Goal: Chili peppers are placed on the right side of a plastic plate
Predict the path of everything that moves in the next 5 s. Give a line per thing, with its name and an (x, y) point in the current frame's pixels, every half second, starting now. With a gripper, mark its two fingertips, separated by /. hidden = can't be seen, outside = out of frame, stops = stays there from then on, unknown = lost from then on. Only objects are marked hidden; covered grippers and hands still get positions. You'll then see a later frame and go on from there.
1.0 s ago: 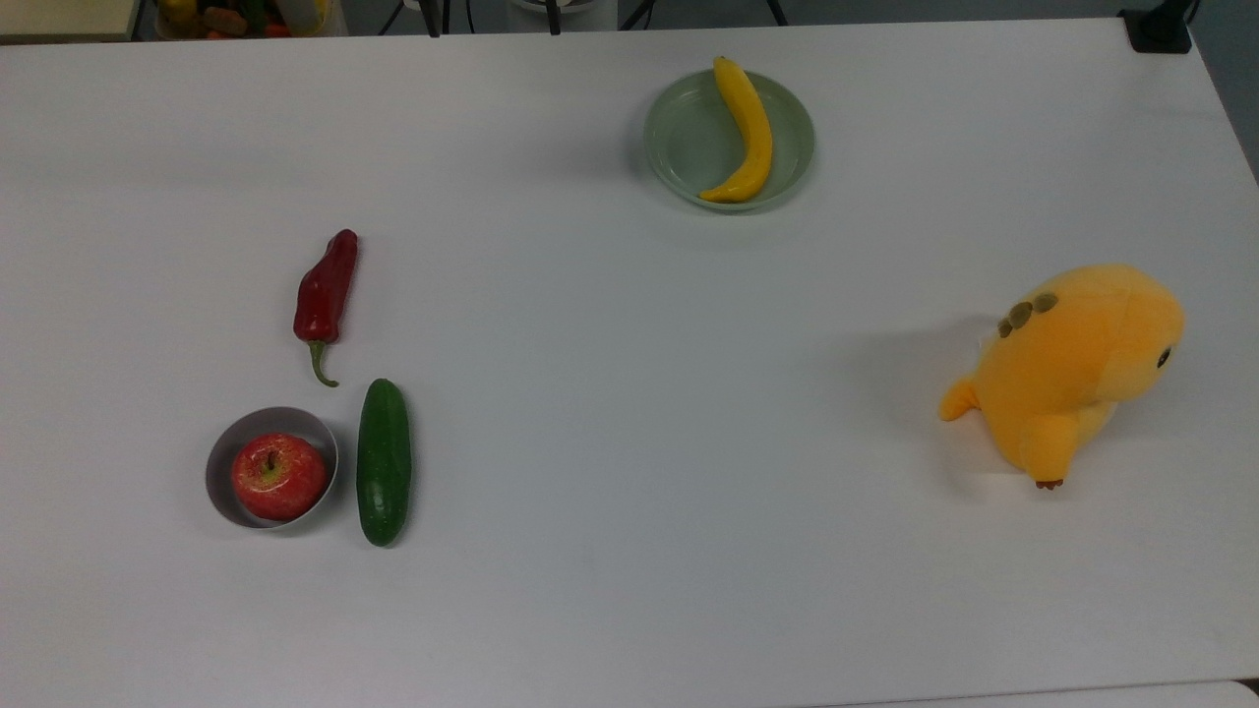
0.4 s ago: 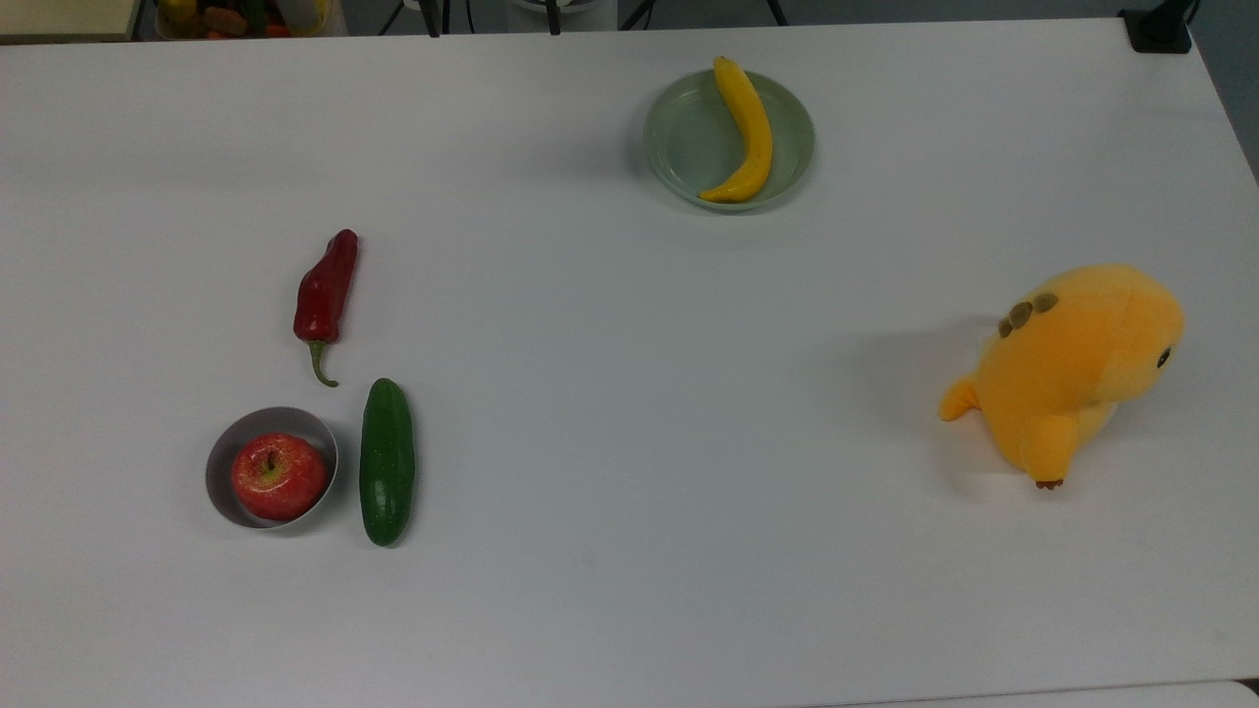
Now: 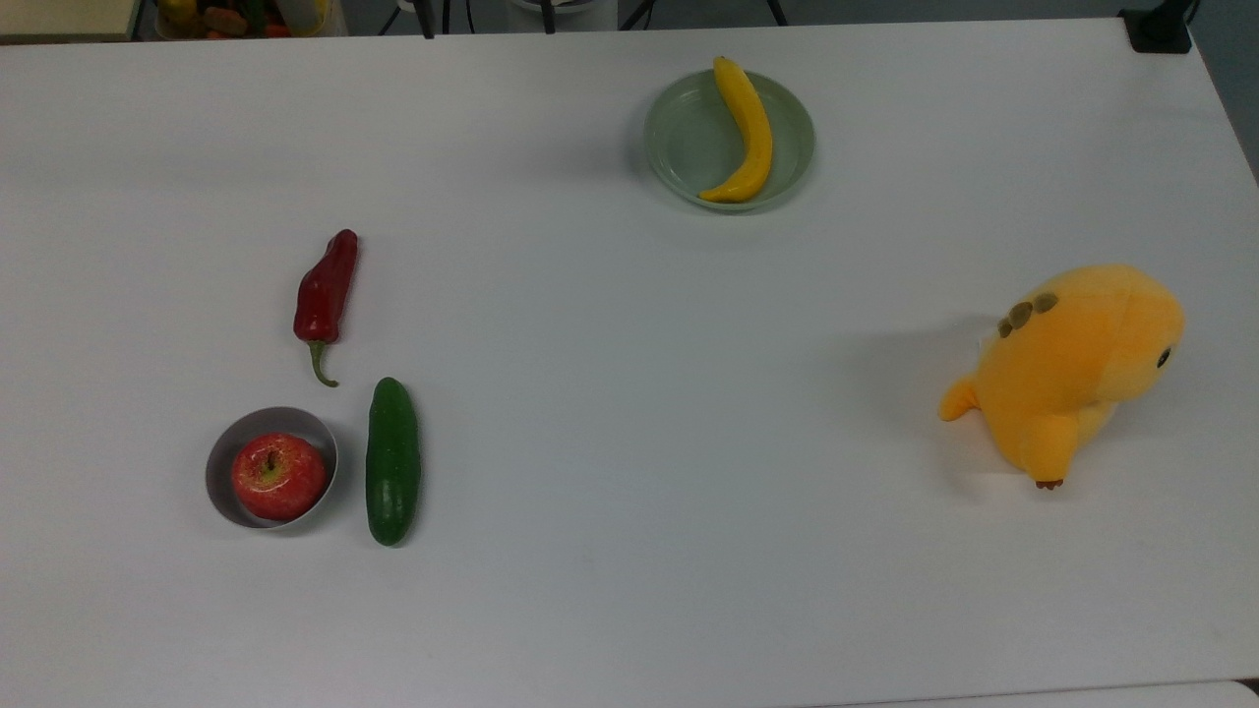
red chili pepper: (325, 295) (325, 295) (325, 295) (325, 295) (325, 295) (323, 297) (326, 283) (383, 193) (479, 117) (562, 137) (584, 164)
black two-finger gripper: (429, 37)/(551, 31) (351, 94)/(471, 83) (309, 208)/(421, 206) (290, 258)/(391, 261) (275, 289)/(365, 293) (297, 298)/(344, 301) (304, 284)/(347, 287) (359, 195)/(404, 196) (456, 115)/(501, 113) (540, 140)/(582, 136) (562, 168)/(603, 164)

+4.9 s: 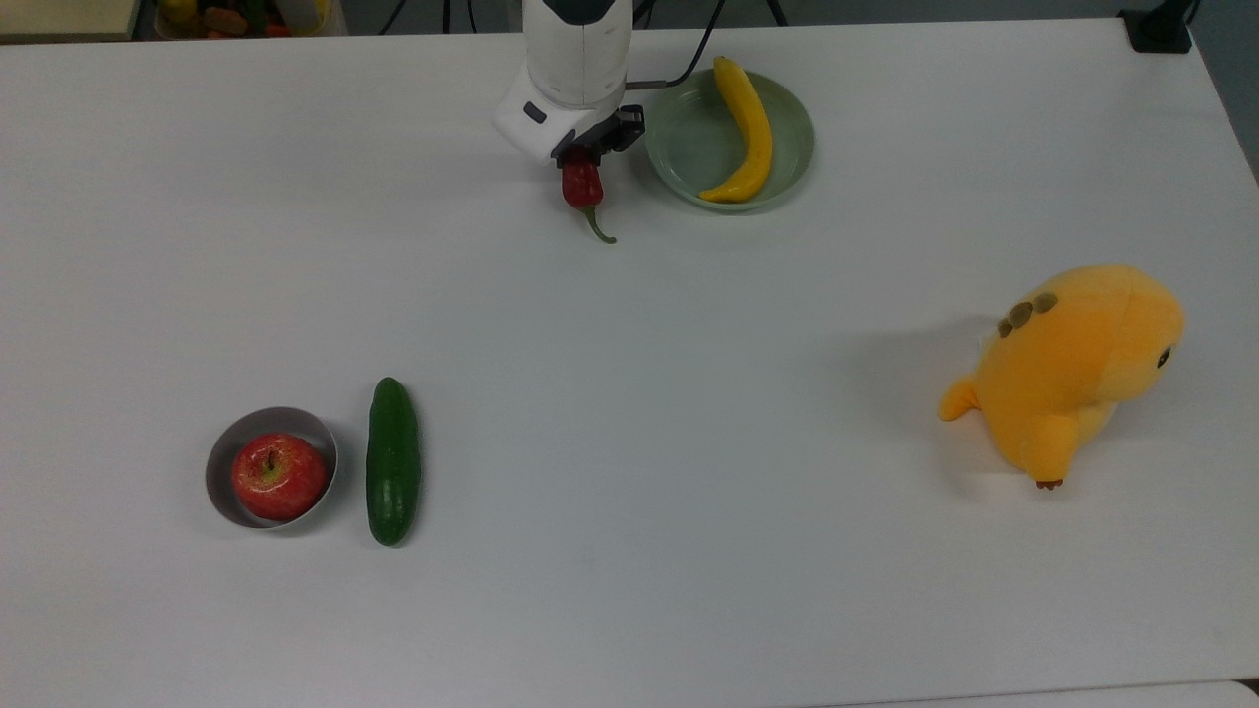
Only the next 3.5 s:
red chili pepper: (580, 163) (606, 171) (610, 157) stops
black two-finger gripper: (559, 167)/(600, 163) (584, 175)/(626, 169) (588, 161)/(629, 157) (528, 129)/(623, 133) (483, 57)/(589, 65) outside (435, 26)/(563, 18) (434, 33)/(560, 23)

